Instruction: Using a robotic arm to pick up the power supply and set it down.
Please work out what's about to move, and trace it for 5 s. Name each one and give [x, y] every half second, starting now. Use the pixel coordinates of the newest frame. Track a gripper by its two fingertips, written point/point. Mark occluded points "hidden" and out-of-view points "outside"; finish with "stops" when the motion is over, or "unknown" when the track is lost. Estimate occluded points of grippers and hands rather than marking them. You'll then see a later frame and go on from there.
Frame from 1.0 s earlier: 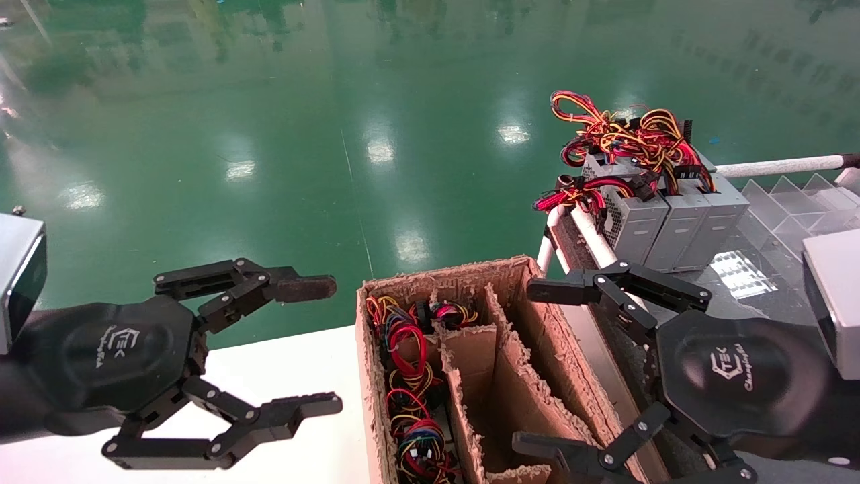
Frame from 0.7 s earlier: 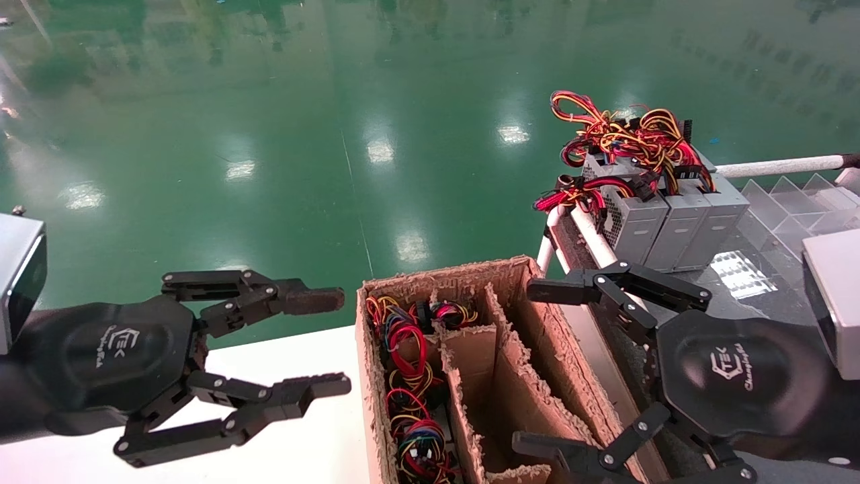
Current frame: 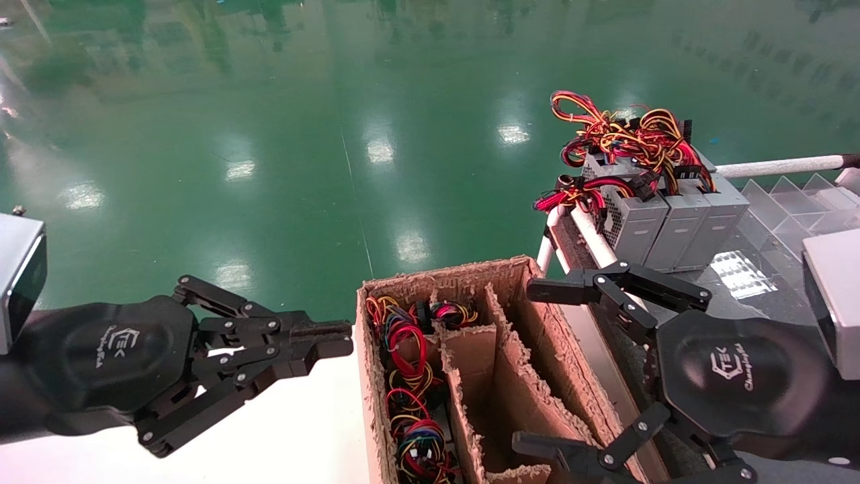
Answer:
grey power supply with cables: [427, 454] [427, 454] [427, 454] [427, 454] [427, 454] [427, 454] [427, 454] [433, 431] [456, 346] [578, 231] [681, 223]
robot's left gripper: [337, 300]/[337, 281] [338, 296]/[337, 285] [335, 312]/[335, 271] [323, 343]/[323, 247] [311, 362]/[313, 235] stops
robot's right gripper: [522, 445]/[527, 326] [523, 442]/[528, 326] [494, 448]/[504, 355] [440, 477]/[447, 398] [419, 460]/[428, 395] [422, 459]/[427, 415] [417, 443]/[420, 427] [422, 387]/[424, 380] [479, 270]/[482, 263] [599, 165]/[603, 159] [706, 146]/[711, 142]

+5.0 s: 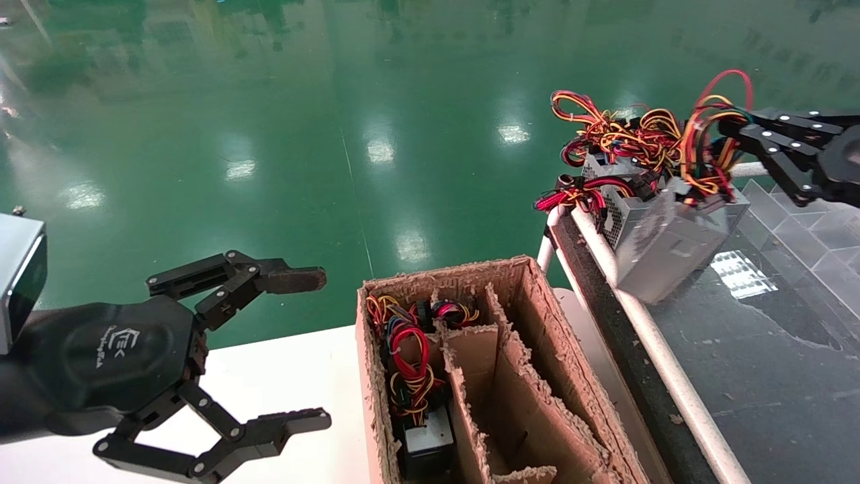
grey power supply with cables: [681, 223] [685, 245] [676, 249] [669, 247] [663, 245] stops
robot's right gripper: [706, 146]/[711, 142] [719, 182]/[724, 178] [687, 188]/[691, 184] [667, 187]/[670, 182] [663, 195]/[670, 187] [659, 210]/[677, 189] [672, 204]/[708, 166] [672, 197]/[715, 152] [634, 215]/[672, 163] [592, 255]/[621, 193] [551, 328]/[570, 247]

